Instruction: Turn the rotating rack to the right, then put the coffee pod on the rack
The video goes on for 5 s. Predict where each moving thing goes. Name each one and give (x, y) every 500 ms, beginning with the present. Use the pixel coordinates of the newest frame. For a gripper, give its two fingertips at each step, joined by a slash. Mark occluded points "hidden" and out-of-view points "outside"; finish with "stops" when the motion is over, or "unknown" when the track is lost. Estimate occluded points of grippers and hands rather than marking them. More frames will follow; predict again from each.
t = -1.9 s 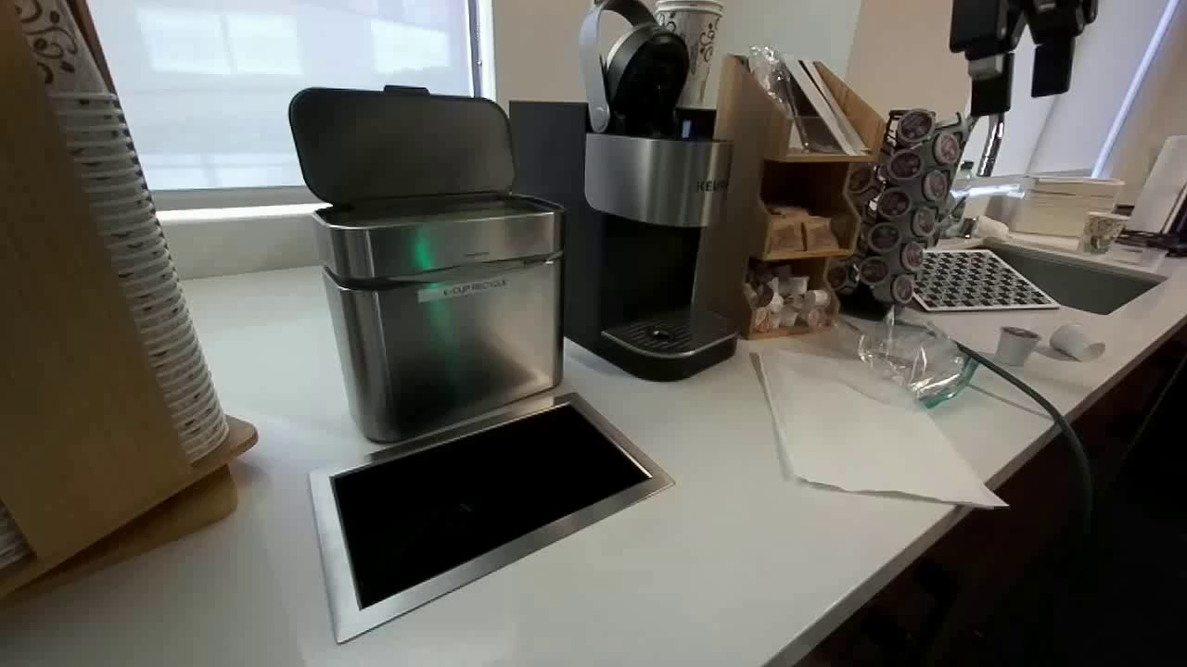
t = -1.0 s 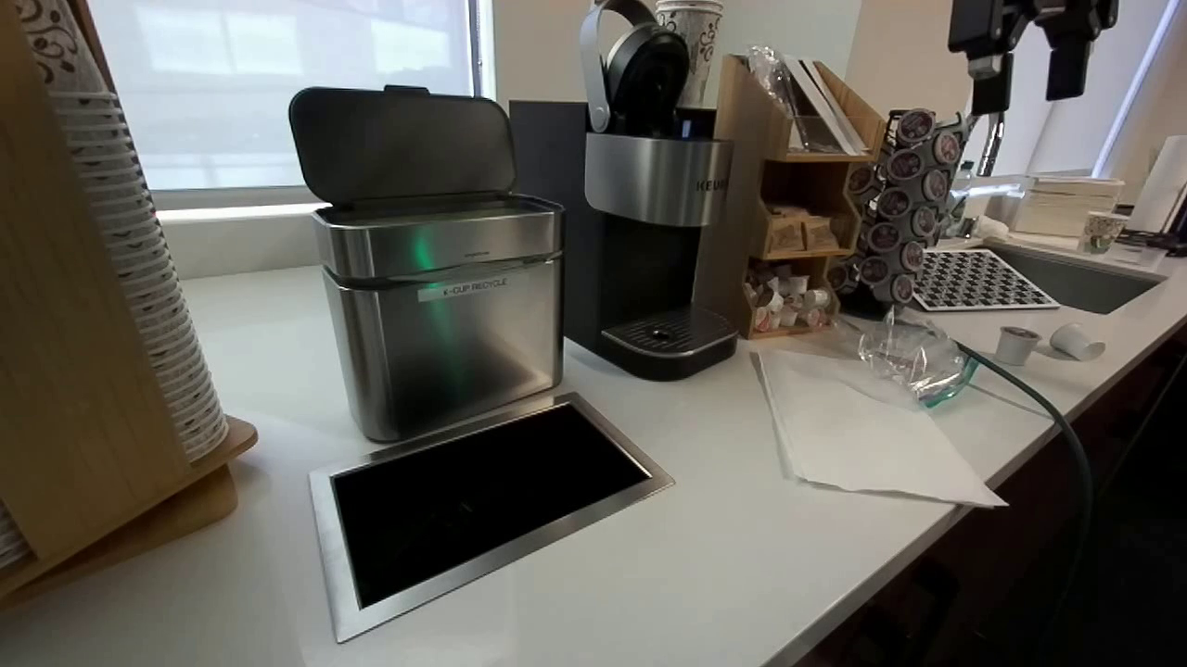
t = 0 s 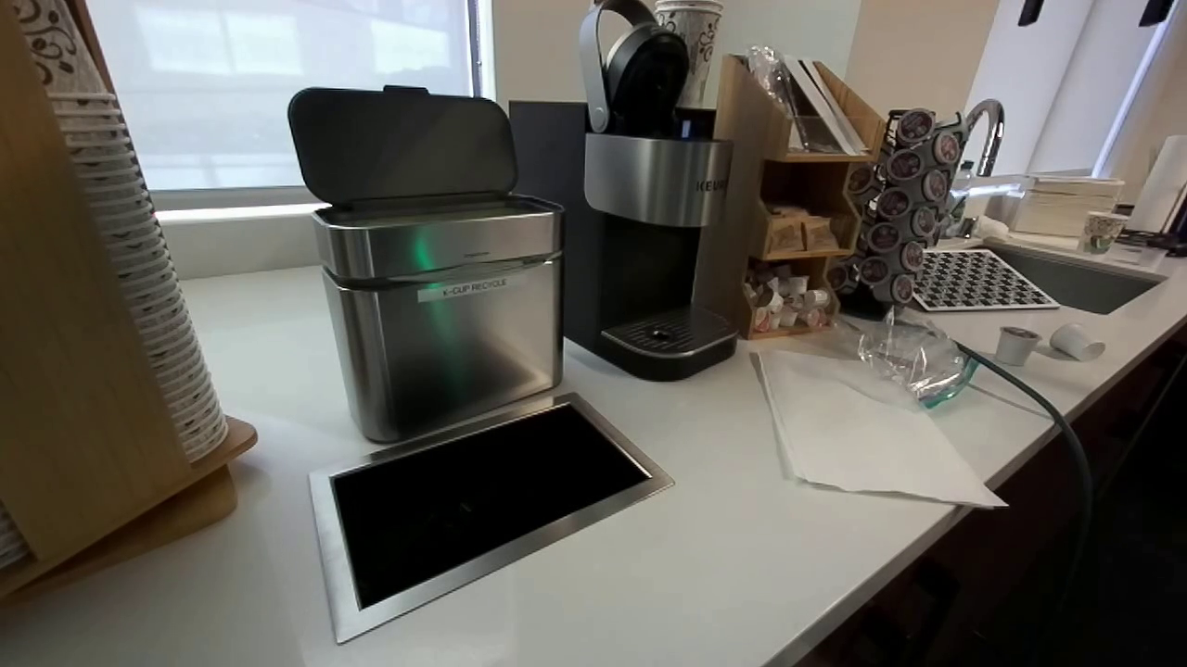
gripper: (1146, 25)/(1031, 24) (1134, 6)/(1023, 10) (1080, 13)/(987, 9) (1030, 53)/(960, 34) (994, 76)/(936, 47) (988, 82)/(931, 53) (973, 91)/(918, 62) (953, 111)/(902, 84) (941, 118)/(893, 90) (928, 120)/(883, 90) (918, 121)/(874, 88)

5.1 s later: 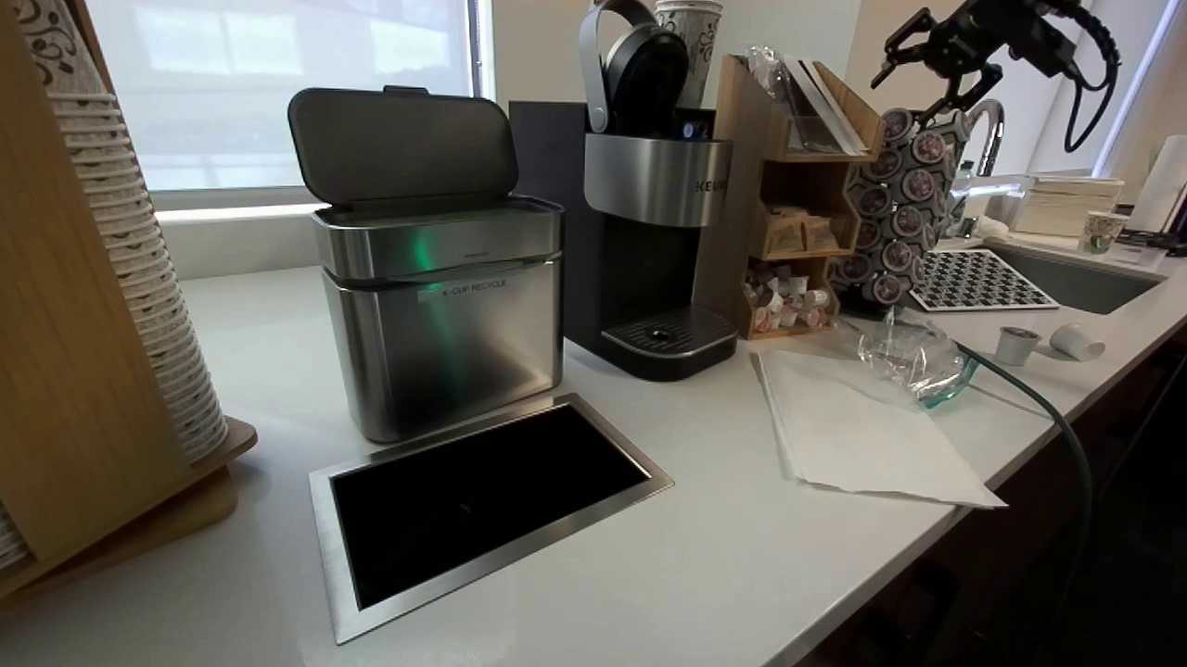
gripper: (917, 121)/(874, 88) (908, 121)/(866, 86) (898, 126)/(858, 89) (888, 121)/(852, 81) (884, 124)/(852, 82) (881, 121)/(854, 76) (883, 101)/(860, 53) (904, 66)/(879, 16) (940, 62)/(900, 16) (986, 81)/(937, 44) (989, 104)/(940, 72)

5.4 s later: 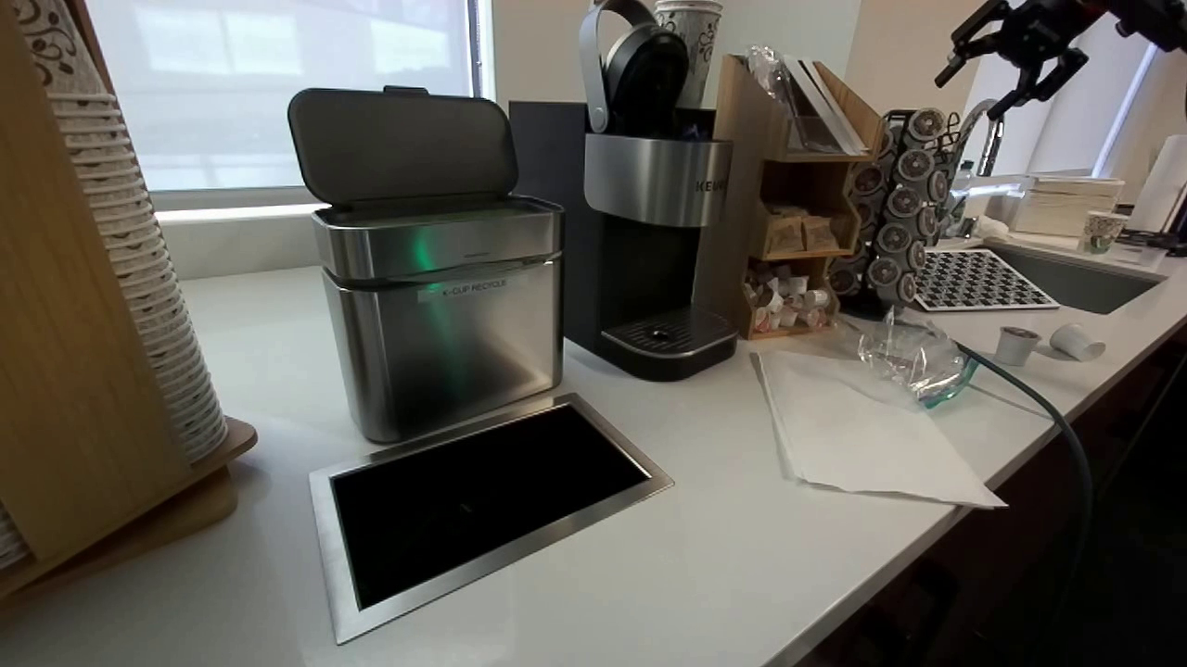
gripper: (987, 117)/(939, 87) (1041, 149)/(986, 125) (1097, 175)/(1034, 161) (1097, 176)/(1034, 163) (1119, 224)/(1059, 218) (1114, 266)/(1068, 268) (1098, 290)/(1055, 297) (1096, 290)/(1053, 297) (1085, 310)/(1042, 319) (1070, 324)/(1028, 332) (1060, 330)/(1021, 338)

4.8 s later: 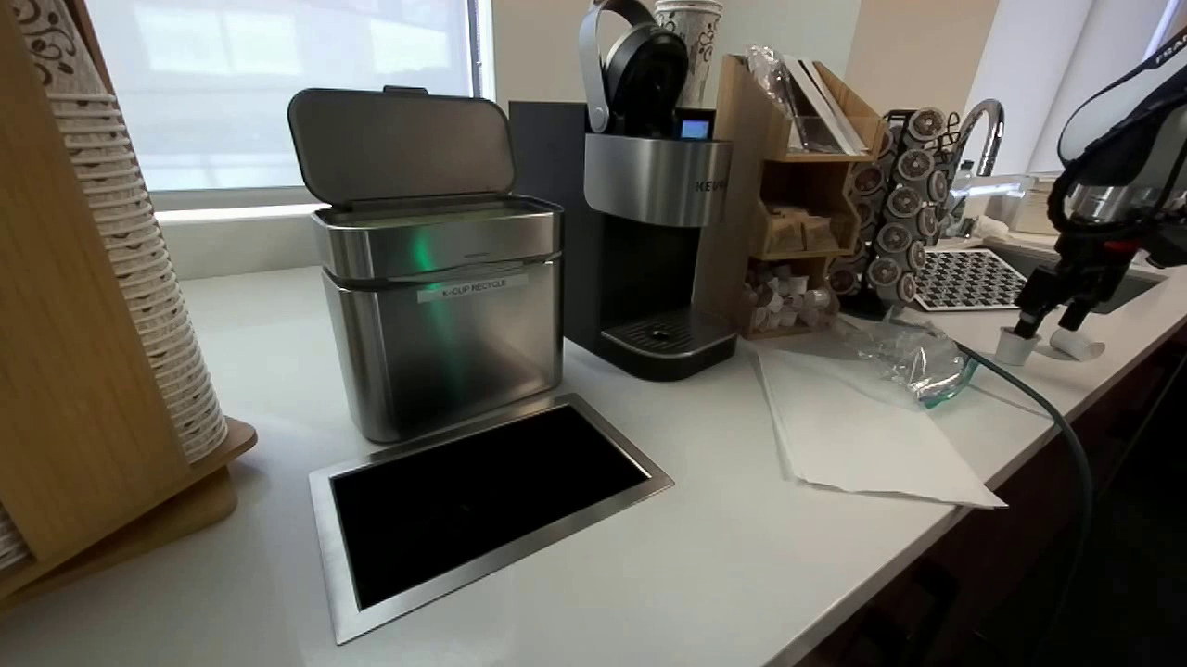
white coffee pod: (1015, 346) (1015, 346) (1015, 346) (1015, 346) (1015, 345) (1025, 321) (1037, 282) (1037, 240) (1023, 195) (1010, 162) (999, 138)
gripper: (1064, 328)/(1023, 336) (1048, 338)/(1023, 343) (1051, 334)/(1016, 342) (1046, 328)/(1008, 338) (1033, 337)/(1012, 343) (1041, 324)/(1019, 330) (1066, 270)/(1043, 277) (1064, 225)/(1040, 234) (1054, 182)/(1028, 190) (1037, 149)/(1009, 156) (1030, 127)/(1002, 131)

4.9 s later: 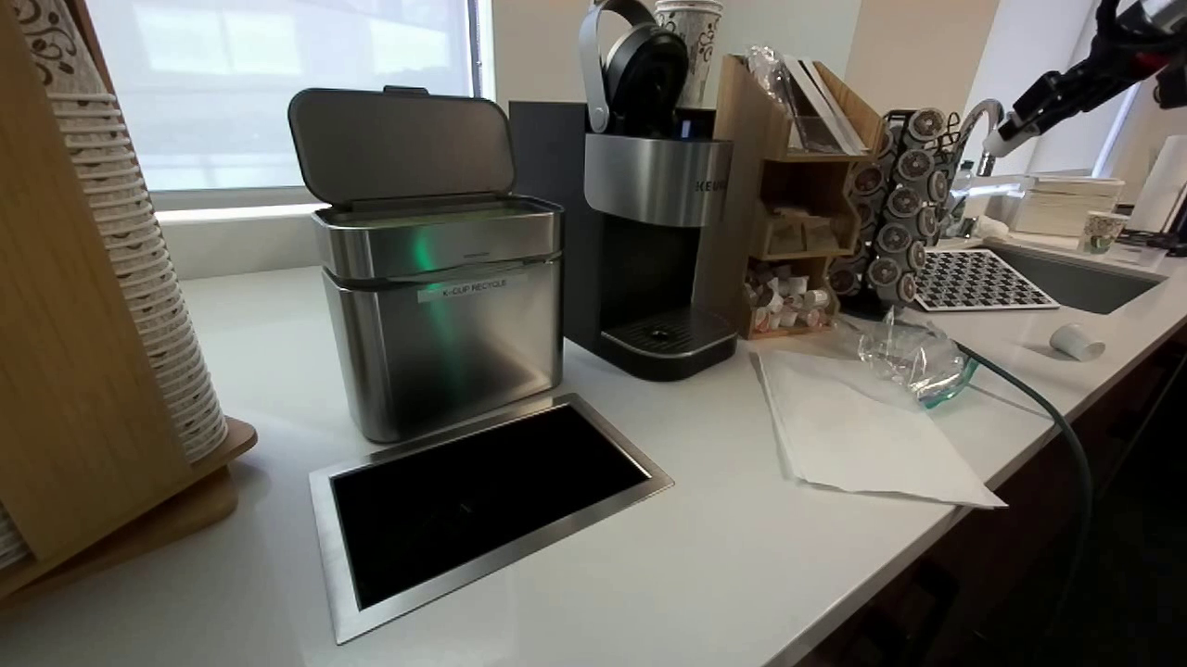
white coffee pod: (1002, 141) (993, 130) (981, 133) (970, 139) (961, 143) (958, 144) (955, 145) (952, 145) (942, 146) stops
gripper: (1031, 131)/(1004, 136) (1024, 122)/(997, 126) (1011, 128)/(985, 132) (993, 135)/(970, 138) (987, 143)/(964, 146) (986, 138)/(964, 142) (978, 141)/(957, 143) (975, 141)/(955, 144) (962, 150)/(942, 153) (957, 152)/(937, 155) (961, 156)/(929, 161)

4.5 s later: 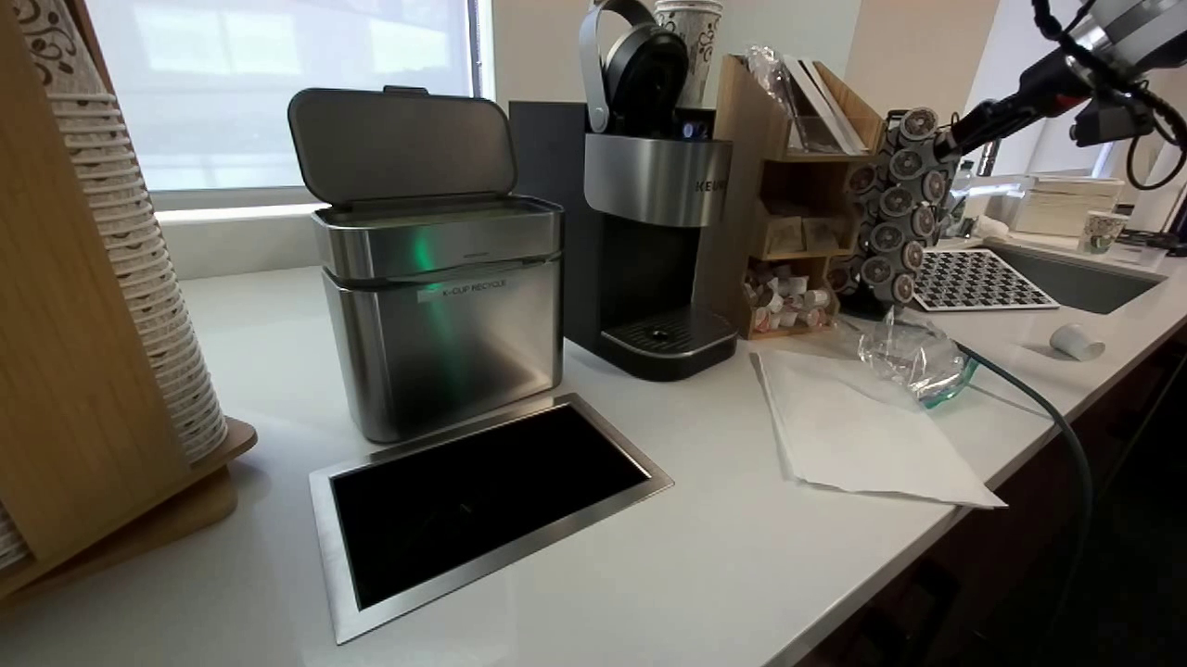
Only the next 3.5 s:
gripper: (957, 152)/(937, 155) (961, 156)/(929, 162) (965, 158)/(931, 163) (979, 163)/(943, 167) (992, 160)/(954, 163) (1012, 163)/(970, 164) (1030, 153)/(985, 153) (1036, 147)/(991, 148)

